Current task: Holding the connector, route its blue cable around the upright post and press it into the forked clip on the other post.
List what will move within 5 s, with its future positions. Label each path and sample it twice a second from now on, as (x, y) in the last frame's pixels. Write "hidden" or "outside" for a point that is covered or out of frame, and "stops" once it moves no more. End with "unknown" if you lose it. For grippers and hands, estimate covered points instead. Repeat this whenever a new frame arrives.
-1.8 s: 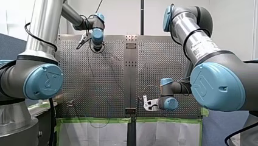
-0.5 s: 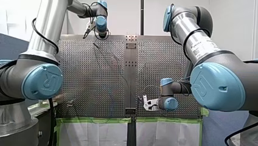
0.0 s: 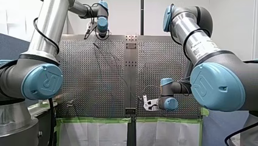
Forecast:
robot's left gripper: (103, 35) (102, 41) (102, 48) (103, 55) (106, 70) (110, 79) (114, 86) (115, 87) (117, 93) (121, 100) (123, 104)

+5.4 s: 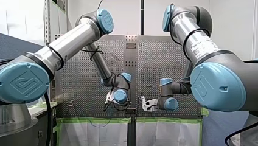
thin blue cable with connector: (112, 90) (113, 89) (113, 89) (114, 88) (115, 87) (115, 87) stops
robot's left gripper: (125, 103) (127, 102) (131, 102) (133, 101) (134, 103) (134, 101) (135, 103) (135, 100) (134, 101) (135, 101) (133, 99)
robot's right gripper: (147, 104) (148, 103) (152, 103) (154, 102) (157, 101) (159, 99) (161, 98) (163, 98) stops

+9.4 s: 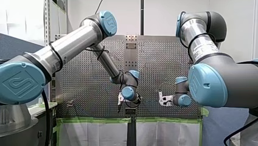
robot's left gripper: (139, 100) (138, 101) (139, 99) (140, 92) (137, 88) (132, 85) (128, 81) (123, 77) (118, 77) (112, 89) (112, 87)

